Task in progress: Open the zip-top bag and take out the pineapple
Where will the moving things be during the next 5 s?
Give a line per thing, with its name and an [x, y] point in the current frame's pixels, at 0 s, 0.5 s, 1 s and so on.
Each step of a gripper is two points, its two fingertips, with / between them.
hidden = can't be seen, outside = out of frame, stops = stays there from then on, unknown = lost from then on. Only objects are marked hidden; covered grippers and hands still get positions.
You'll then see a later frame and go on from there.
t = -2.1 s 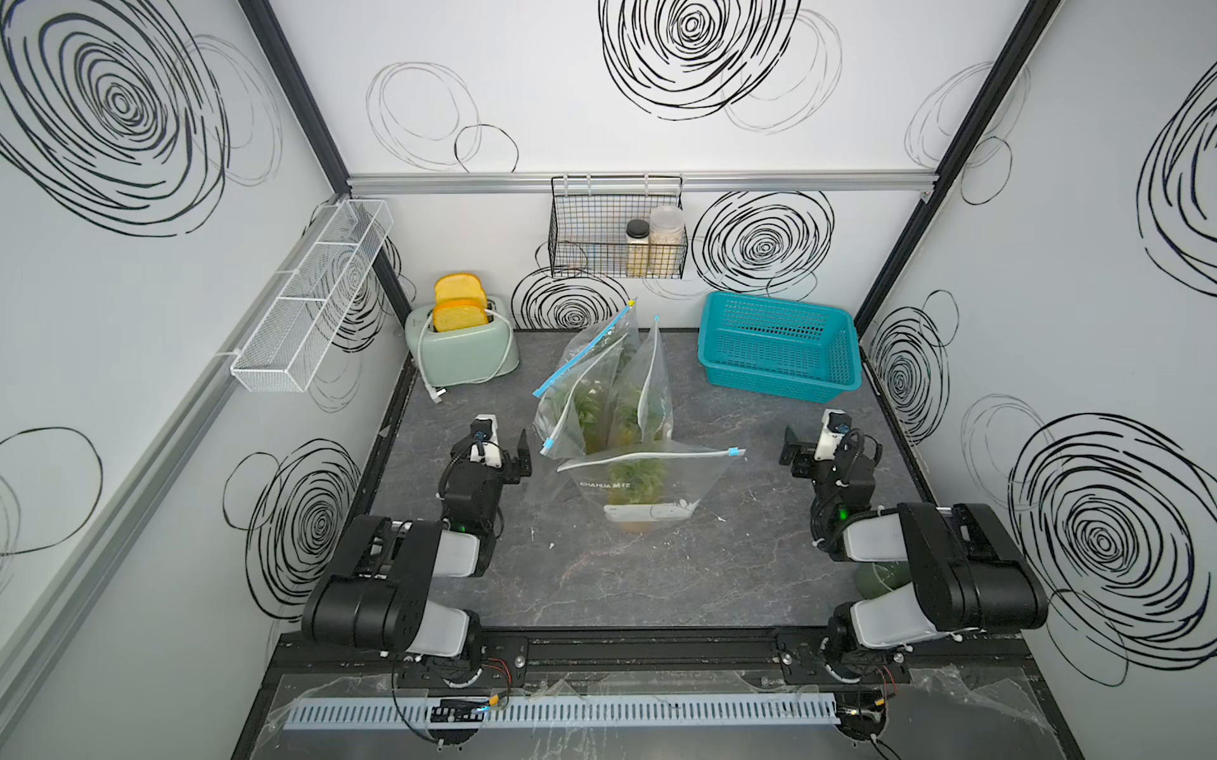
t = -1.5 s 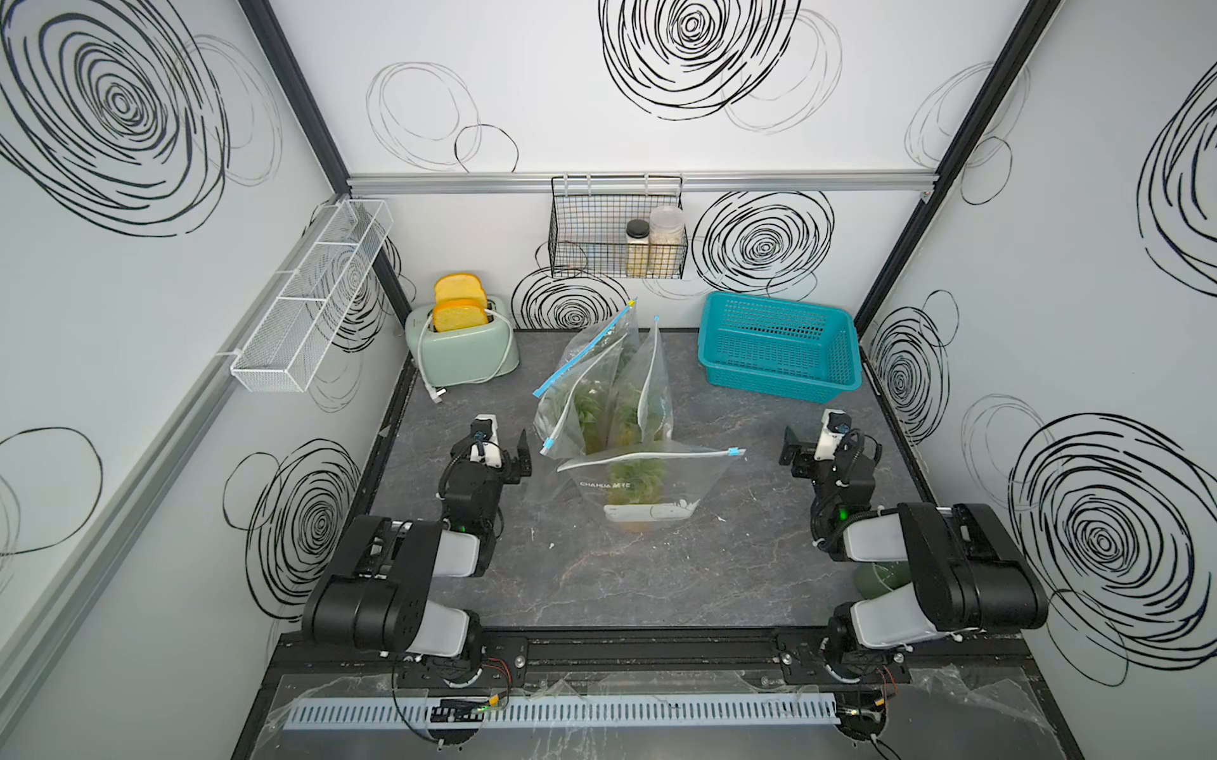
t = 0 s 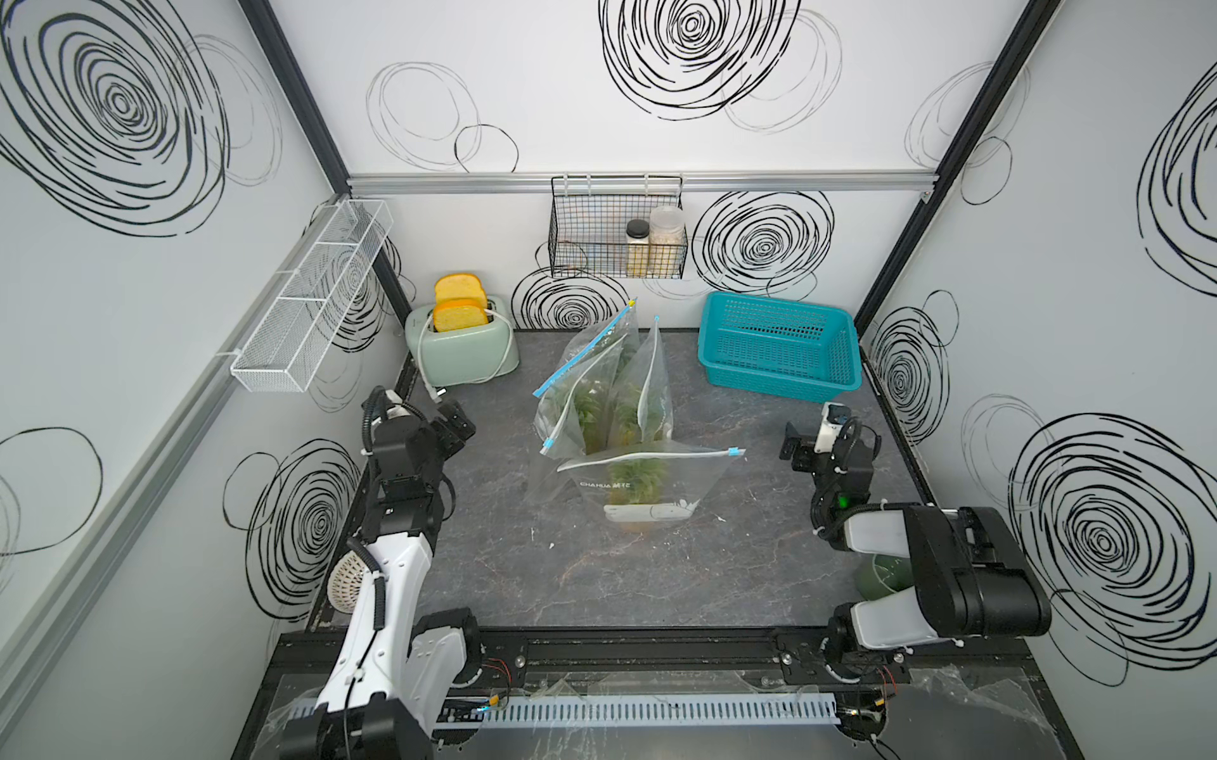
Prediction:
robot's left gripper: [421, 431]/[459, 403] [490, 378]/[543, 381] [644, 407]/[679, 449] [695, 425]/[713, 462] [698, 431]/[712, 465] [693, 451]/[694, 452] [665, 450]/[666, 451] stops
robot's right gripper: [791, 423]/[838, 429] [808, 392]/[851, 407] [756, 415]/[796, 411] [752, 430]/[788, 422] [750, 431]/[787, 423] [747, 434]/[780, 425] [715, 453]/[729, 430] [690, 452]/[696, 433] [686, 447]/[692, 426] [684, 443]/[688, 426] [682, 436]/[683, 430]

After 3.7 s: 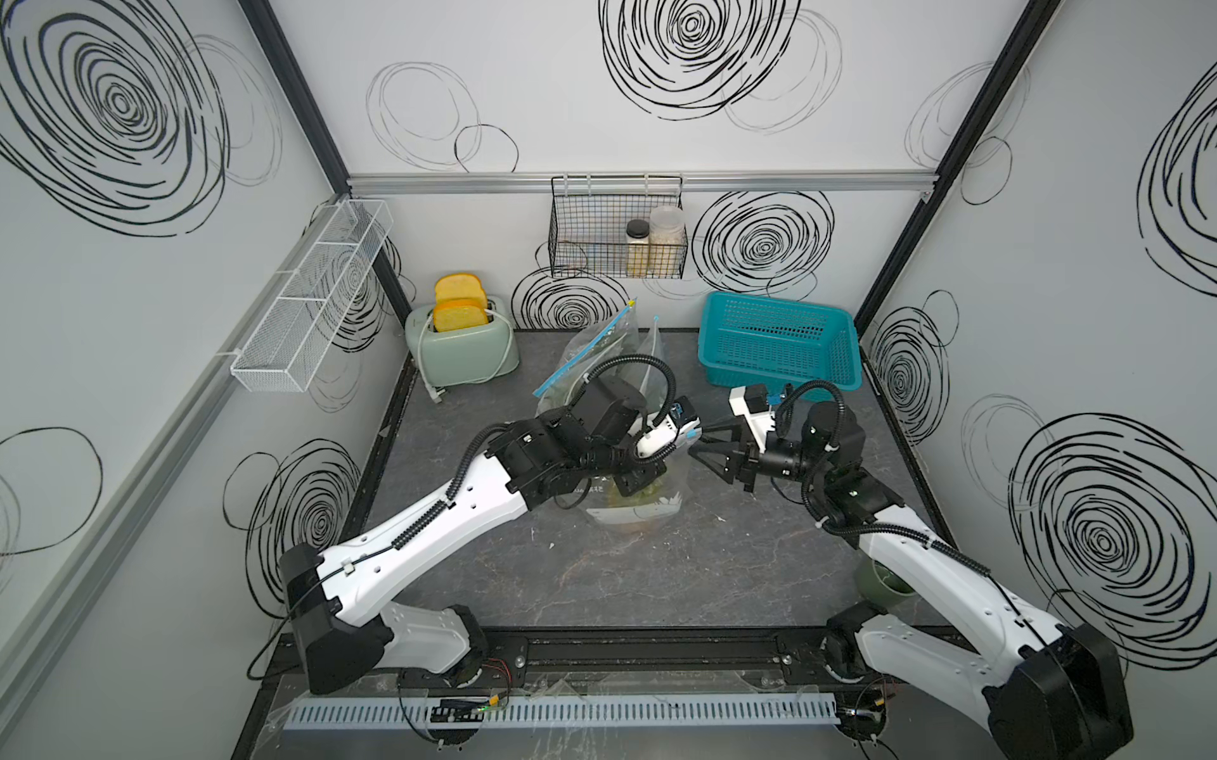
clear zip-top bag: [633, 481] [632, 480] [631, 479] [629, 479] [627, 479] [626, 479] [626, 479] [627, 478] [638, 472] [654, 466] [669, 462]
robot's left gripper: [664, 451]/[664, 452] [660, 444]/[660, 445] [660, 444]/[660, 445] [659, 443]/[660, 445] [672, 419]/[684, 442] [678, 423]/[688, 443] [683, 430]/[685, 433] [683, 428]/[685, 432] [677, 423]/[679, 427] [659, 427]/[661, 430] [628, 448]/[631, 452]
robot's right gripper: [687, 450]/[692, 435] [688, 443]/[693, 421] [683, 443]/[687, 427] [682, 434]/[682, 433] [679, 438]/[679, 437] [680, 437]/[680, 436] [681, 435]/[681, 434] [686, 432]/[687, 432] [704, 421]/[705, 421] [727, 408]/[727, 408] [733, 402]/[733, 402]

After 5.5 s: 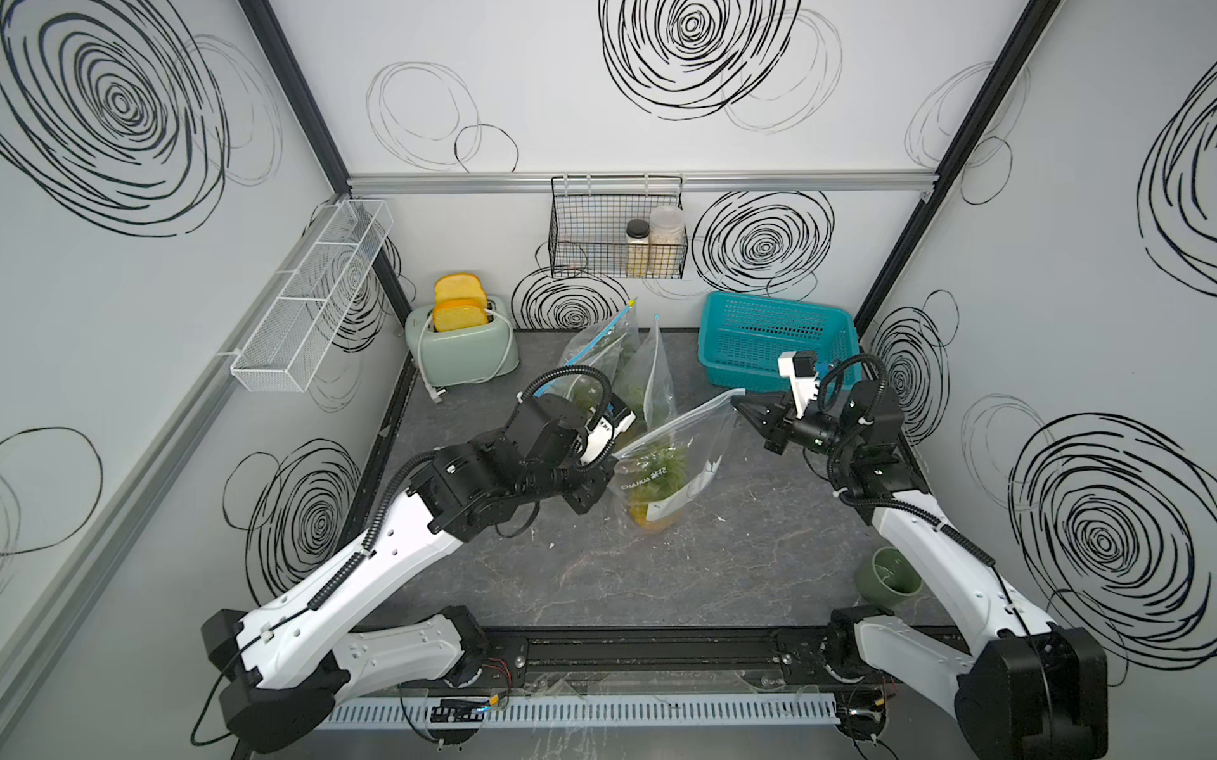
robot's left gripper: [608, 460]/[611, 463] [599, 465]/[604, 471] [585, 426]/[602, 439] [616, 454]/[616, 454] [632, 499]/[633, 499] [672, 520]/[672, 521] [638, 474]/[660, 492] [634, 458]/[662, 476] [650, 464]/[676, 479] [660, 468]/[660, 469] [658, 470]/[659, 470]
robot's right gripper: [734, 398]/[735, 397] [734, 394]/[738, 390] [721, 415]/[734, 400] [727, 456]/[739, 451] [706, 487]/[715, 486] [677, 458]/[685, 458] [712, 422]/[730, 420] [711, 444]/[731, 440] [698, 451]/[717, 447] [695, 454]/[714, 448] [675, 472]/[692, 465]

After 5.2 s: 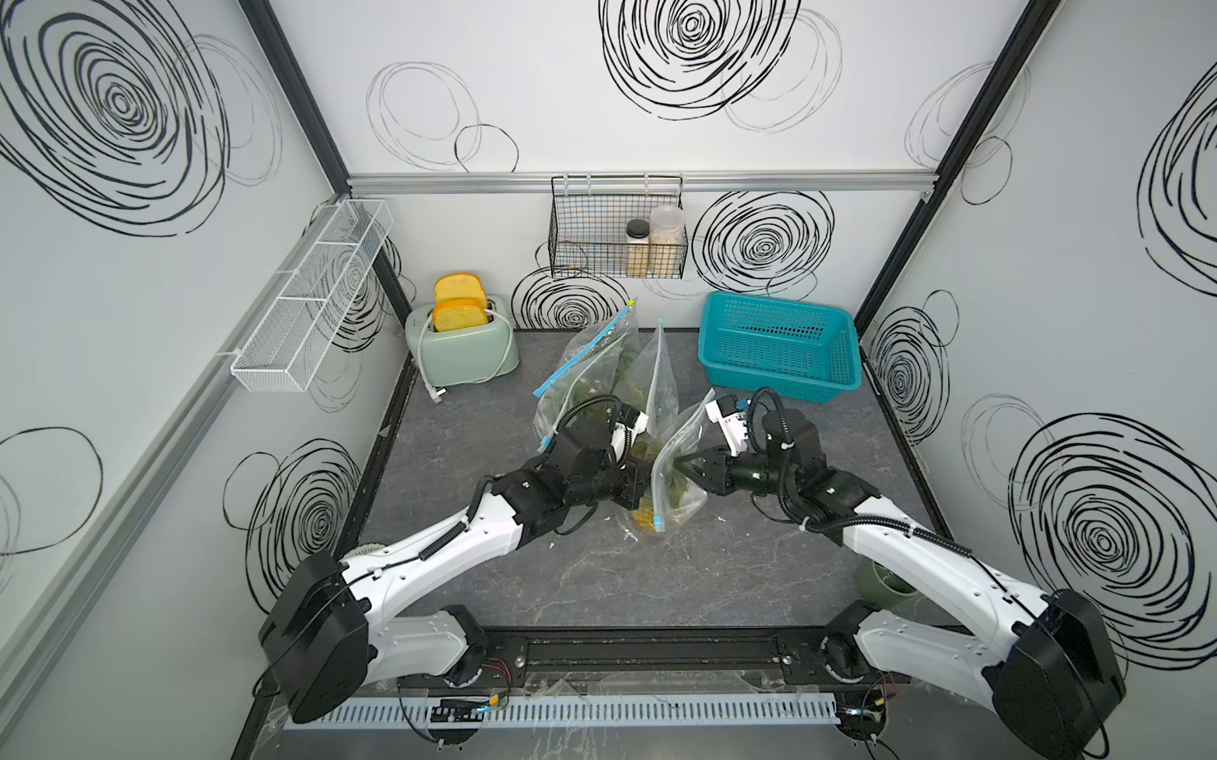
clear zip-top bag: [669, 473] [671, 476] [670, 480] [667, 477] [665, 480] [664, 482] [664, 483] [664, 483] [662, 489] [685, 477] [693, 461]
pineapple: [658, 488] [661, 495] [648, 496] [649, 498] [651, 498] [652, 500] [651, 500] [649, 501] [645, 510] [673, 488] [681, 473]
robot's left gripper: [660, 473]/[661, 474] [640, 471]/[640, 471] [627, 470]/[628, 470] [635, 476]/[636, 476] [633, 478]/[634, 478] [635, 480]/[636, 480] [638, 479]/[641, 480] [636, 479]/[637, 479] [630, 475]/[631, 475] [607, 466]/[634, 473] [613, 494]/[644, 513]
robot's right gripper: [674, 464]/[680, 462] [698, 464]/[699, 464] [721, 462]/[724, 461] [693, 456]/[701, 447] [658, 482]/[674, 471] [649, 483]/[669, 471] [640, 485]/[659, 472] [641, 484]/[650, 477] [651, 478]/[654, 476] [685, 460]/[687, 458] [701, 427]/[704, 426]

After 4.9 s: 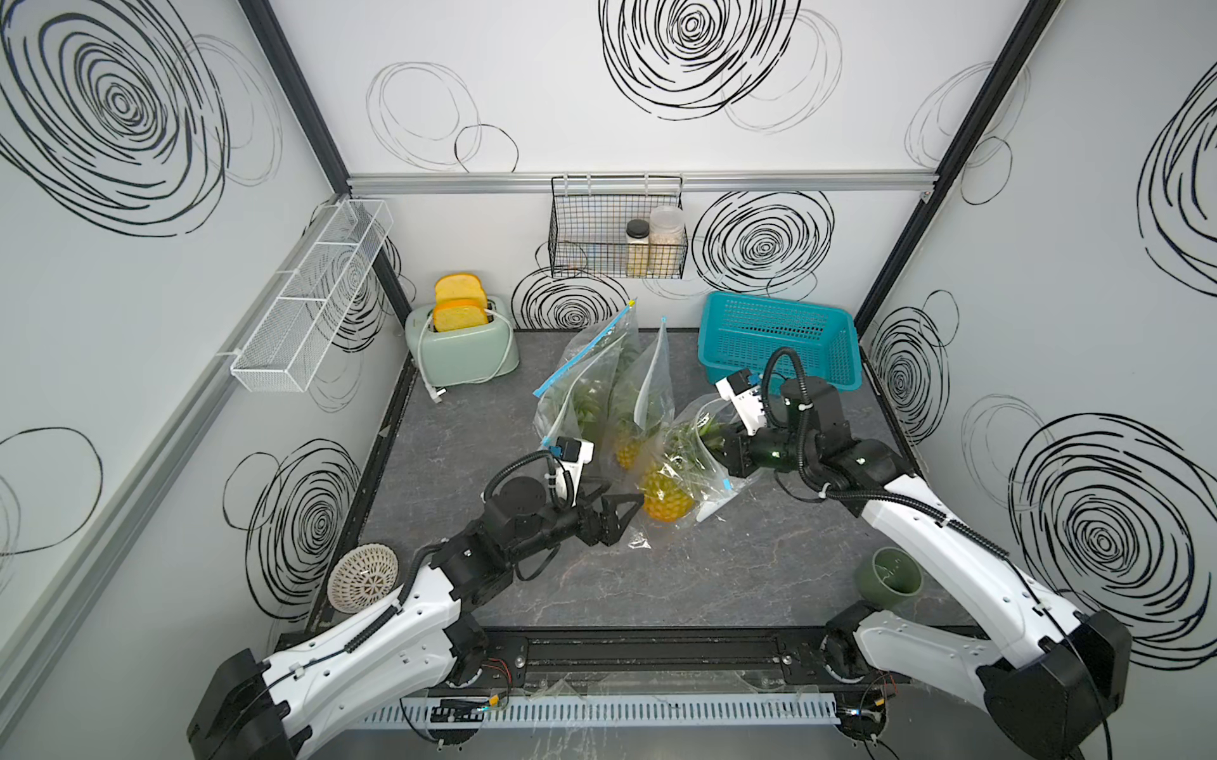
clear zip-top bag: [696, 464] [687, 452] [688, 452] [675, 455] [661, 465] [667, 464] [672, 459] [679, 455] [694, 456] stops
pineapple: [681, 477] [681, 462] [686, 454] [690, 445] [692, 440] [692, 431] [700, 414] [706, 404] stops
robot's left gripper: [611, 483]/[643, 499] [622, 503]/[650, 524] [646, 515]/[650, 521] [614, 497]/[615, 497] [577, 495]/[578, 495] [590, 495]/[591, 495] [597, 490]/[597, 490] [605, 490]/[605, 490] [622, 506]/[622, 506] [633, 517]/[634, 517] [632, 514]/[633, 514]
robot's right gripper: [697, 442]/[699, 441] [706, 425]/[708, 424] [708, 419]/[709, 418] [709, 415]/[710, 415] [721, 411]/[721, 411] [722, 401]/[723, 401] [732, 388]/[732, 388] [744, 378]/[744, 378] [747, 370]/[747, 369] stops

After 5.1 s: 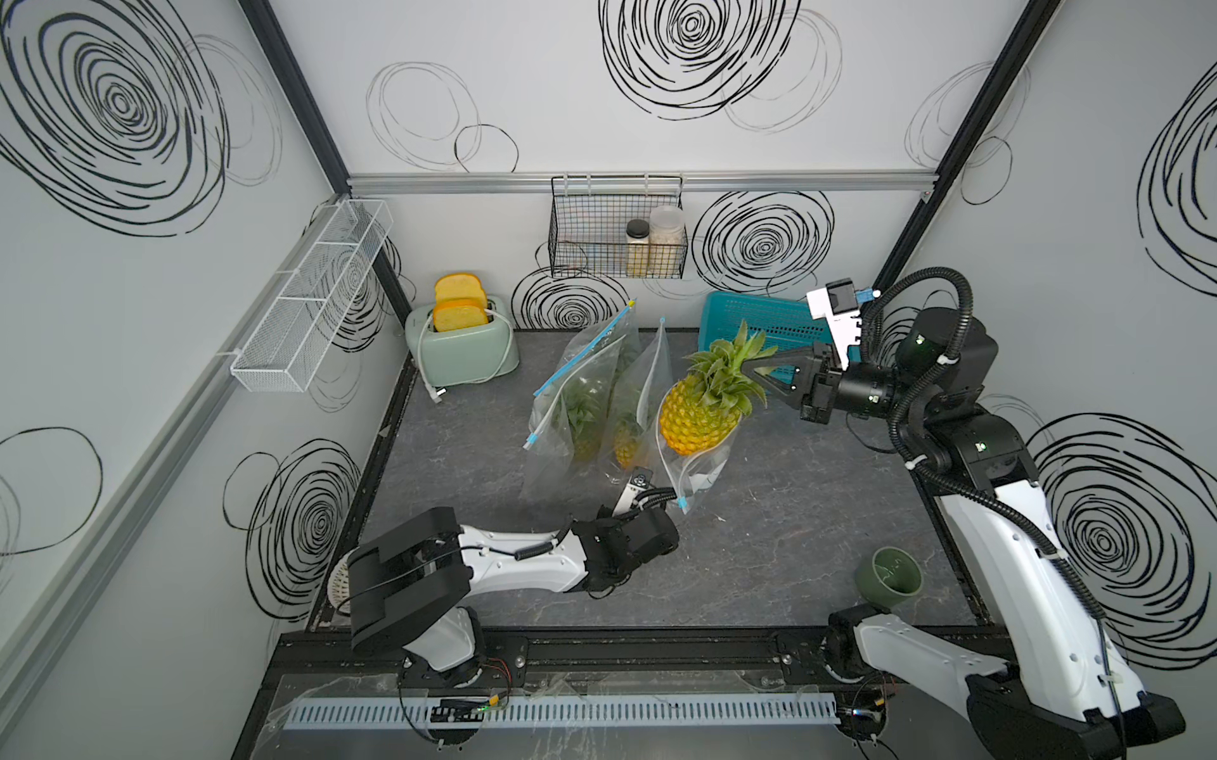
clear zip-top bag: [692, 452] [698, 445] [702, 439] [713, 433] [719, 433] [724, 436] [784, 450] [783, 497] [776, 503] stops
pineapple: [709, 399] [717, 393] [724, 391] [734, 389] [737, 389] [736, 393] [733, 396] [732, 397] [736, 393] [743, 374] [816, 329]
robot's left gripper: [631, 510]/[632, 510] [639, 493]/[639, 493] [650, 490]/[650, 490] [667, 485]/[667, 485] [676, 480]/[676, 480] [685, 480]/[685, 481] [679, 489]/[679, 489] [675, 478]/[676, 478] [660, 464]/[682, 469] [649, 455]/[687, 465] [661, 457]/[702, 474]
robot's right gripper: [744, 364]/[744, 363] [752, 361]/[752, 361] [762, 359]/[762, 359] [771, 360]/[771, 359] [780, 355]/[780, 355] [782, 360]/[782, 359] [778, 361]/[778, 360] [781, 359]/[781, 359] [782, 356]/[782, 356] [806, 326]/[807, 325] [827, 303]/[827, 303]

